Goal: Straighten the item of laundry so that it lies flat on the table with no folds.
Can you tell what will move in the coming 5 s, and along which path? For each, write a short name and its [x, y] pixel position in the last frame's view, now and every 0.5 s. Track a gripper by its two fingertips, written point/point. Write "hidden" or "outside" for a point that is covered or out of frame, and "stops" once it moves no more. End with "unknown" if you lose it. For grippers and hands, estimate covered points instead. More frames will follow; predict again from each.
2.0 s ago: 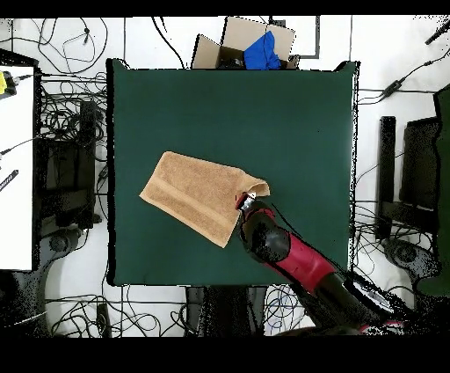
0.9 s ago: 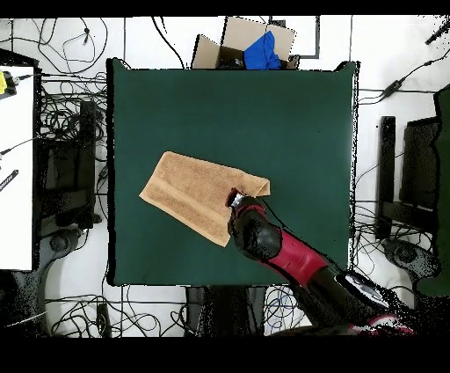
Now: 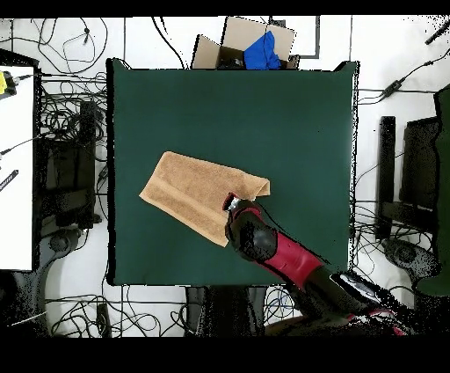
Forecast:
tan towel: [202, 195] [202, 195] [202, 195] [202, 195] [202, 195] [202, 195] [202, 195] [202, 195] [203, 196] [205, 197] [208, 204]
gripper: [233, 195]/[244, 200] [241, 199]/[252, 205] [245, 200]/[256, 206] [241, 204]/[252, 209] [240, 205]/[250, 210] [244, 207]/[244, 207] [243, 207]/[243, 207] [245, 207]/[245, 207] [245, 211]/[245, 211] [245, 211]/[245, 211] [243, 227]/[243, 227]

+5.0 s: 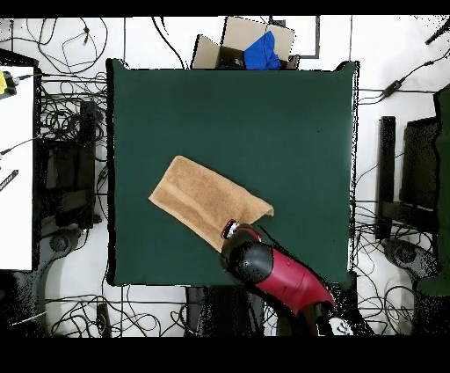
tan towel: [208, 204] [216, 222] [218, 231] [216, 236] [217, 241] [223, 238] [232, 229] [252, 218] [277, 217] [283, 214] [279, 210]
gripper: [243, 227]/[243, 227] [243, 253]/[243, 253] [242, 264]/[242, 264] [233, 269]/[233, 269] [232, 266]/[232, 266] [241, 257]/[241, 257] [250, 243]/[250, 243] [272, 234]/[272, 234] [303, 231]/[303, 231] [314, 221]/[314, 221] [294, 209]/[294, 209]

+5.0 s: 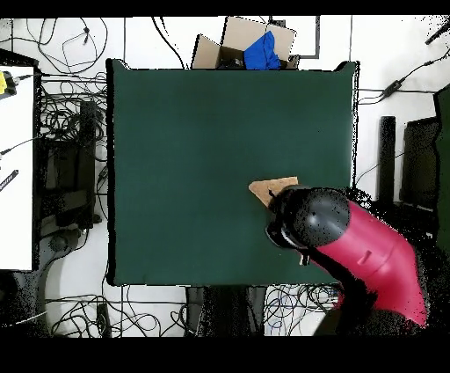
tan towel: [281, 210] [267, 202] [261, 200] [256, 200] [250, 201] [242, 201] [234, 203] [238, 207] [255, 211] [264, 216] [257, 219]
gripper: [300, 211]/[300, 211] [270, 205]/[270, 205] [256, 204]/[256, 204] [250, 209]/[250, 209] [248, 213]/[248, 213] [246, 225]/[246, 225] [240, 231]/[240, 231] [244, 224]/[244, 224] [271, 221]/[271, 221] [279, 226]/[279, 226] [261, 241]/[261, 241]

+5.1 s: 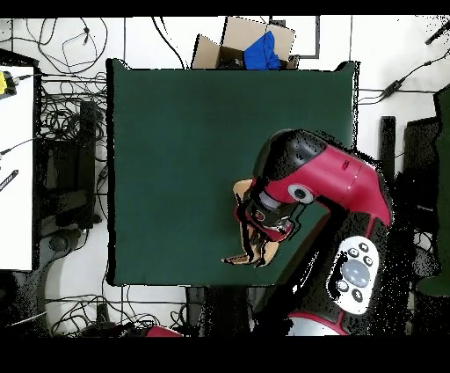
tan towel: [256, 220] [251, 222] [243, 225] [251, 209] [260, 197] [250, 194] [245, 187] [244, 176] [242, 166] [234, 154] [233, 149]
gripper: [256, 244]/[256, 244] [250, 243]/[250, 243] [243, 244]/[243, 244] [272, 189]/[272, 189] [279, 166]/[279, 166] [257, 173]/[257, 173] [246, 161]/[246, 161] [239, 151]/[239, 151] [242, 146]/[242, 146] [235, 138]/[235, 138] [232, 138]/[232, 138]

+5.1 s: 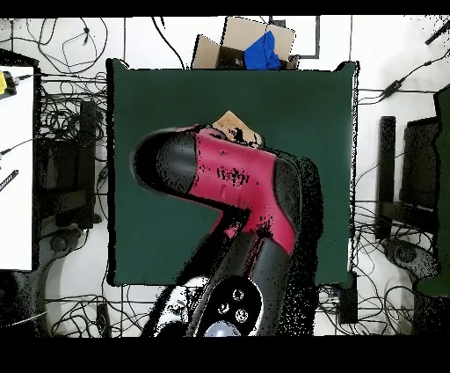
tan towel: [234, 149] [276, 164] [341, 189] [317, 181] [289, 172] [267, 164] [264, 166] [263, 168] [264, 177] [263, 183] [261, 185]
gripper: [238, 140]/[238, 140] [314, 165]/[314, 165] [370, 189]/[370, 189] [362, 186]/[362, 186] [311, 168]/[311, 168] [284, 177]/[284, 177] [277, 187]/[277, 187] [274, 190]/[274, 190] [280, 203]/[280, 203] [276, 211]/[276, 211] [266, 211]/[266, 211]

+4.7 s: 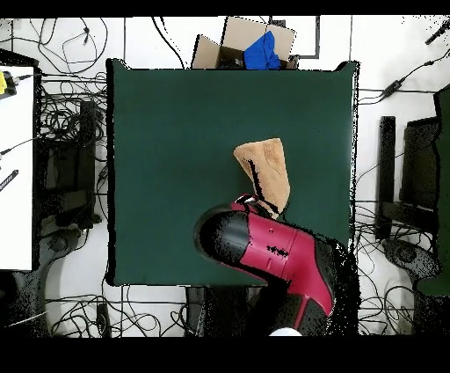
tan towel: [262, 184] [261, 185] [258, 188] [257, 190] stops
gripper: [272, 211]/[272, 211] [264, 211]/[264, 211] [256, 206]/[268, 217] [249, 203]/[261, 214] [249, 203]/[261, 214] [251, 200]/[263, 211] [262, 186]/[276, 196] [267, 176]/[281, 186] [266, 172]/[280, 182] [272, 172]/[285, 182] [273, 169]/[286, 179]

